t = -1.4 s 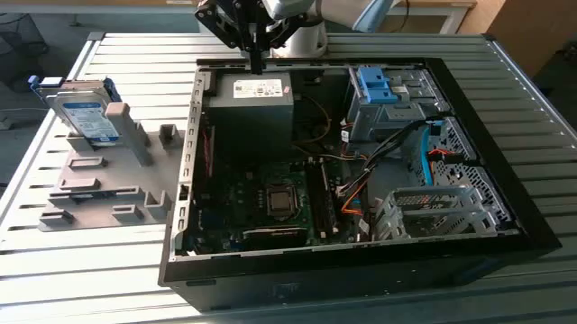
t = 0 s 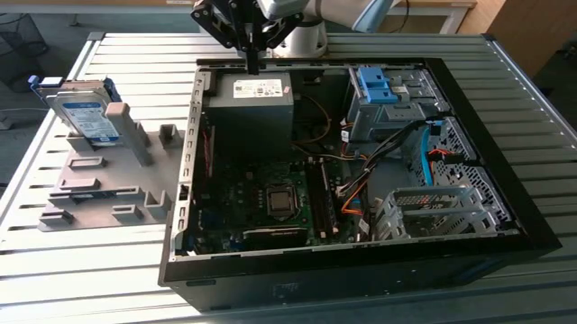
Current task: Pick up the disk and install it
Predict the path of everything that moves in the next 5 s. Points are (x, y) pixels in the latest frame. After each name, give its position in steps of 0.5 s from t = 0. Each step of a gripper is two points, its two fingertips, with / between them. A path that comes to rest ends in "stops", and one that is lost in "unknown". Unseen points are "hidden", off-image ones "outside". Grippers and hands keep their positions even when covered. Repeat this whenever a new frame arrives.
gripper: (260, 72)/(259, 72) (258, 72)/(257, 72) (256, 72)/(255, 72) (254, 72)/(253, 72) (252, 72)/(252, 72) (251, 72)/(250, 72) (249, 72)/(249, 72) (248, 72)/(247, 72) stops

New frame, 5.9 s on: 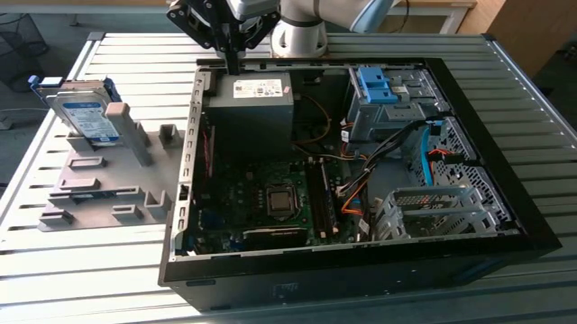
gripper: (240, 72)/(240, 72) (239, 73)/(238, 73) (237, 73)/(237, 73) (236, 73)/(236, 73) (234, 73)/(234, 73) (232, 73)/(232, 73) (231, 73)/(230, 73) (229, 73)/(229, 73) (227, 73)/(227, 73) stops

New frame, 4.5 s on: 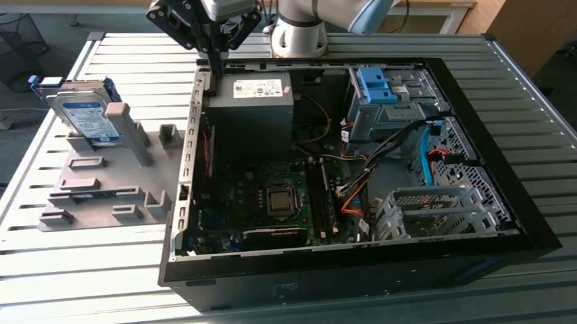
gripper: (225, 73)/(225, 73) (224, 73)/(223, 73) (223, 73)/(223, 73) (222, 73)/(222, 73) (221, 73)/(220, 73) (219, 73)/(219, 73) (218, 74)/(218, 74) (217, 74)/(216, 74) stops

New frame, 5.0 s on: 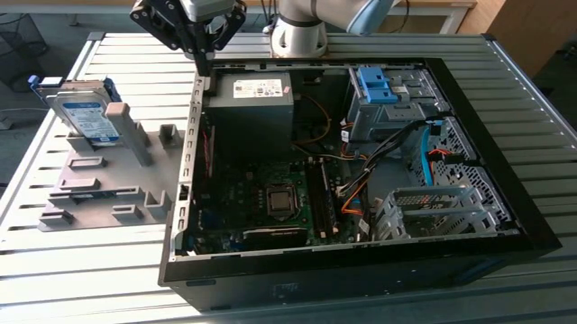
gripper: (212, 74)/(212, 74) (211, 74)/(210, 74) (209, 74)/(209, 74) (208, 74)/(207, 74) (206, 74)/(205, 74) (204, 74)/(204, 74) (202, 75)/(202, 75) (200, 75)/(200, 75) (198, 75)/(198, 75) stops

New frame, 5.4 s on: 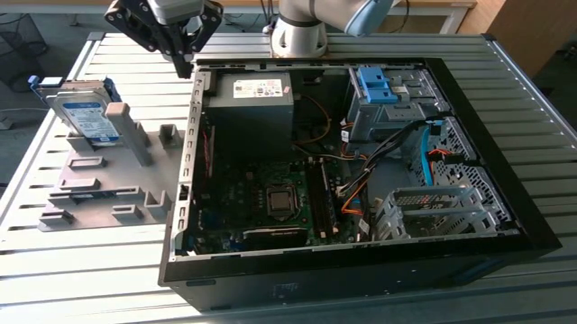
gripper: (193, 75)/(192, 75) (191, 76)/(190, 76) (189, 76)/(188, 76) (187, 76)/(186, 76) (185, 76)/(184, 76) (183, 76)/(182, 76) (180, 76)/(180, 76) (178, 77)/(177, 77) (176, 77)/(175, 77) (173, 77)/(172, 77) (169, 78)/(168, 78)

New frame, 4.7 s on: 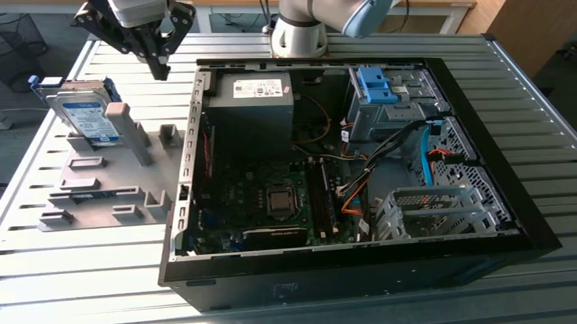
gripper: (170, 77)/(169, 77) (167, 78)/(167, 78) (166, 78)/(165, 78) (164, 78)/(163, 78) (160, 78)/(160, 78) (156, 75)/(156, 75) (154, 74)/(153, 74) (153, 75)/(153, 75) (153, 75)/(153, 75) (150, 75)/(149, 75) (148, 75)/(148, 75)

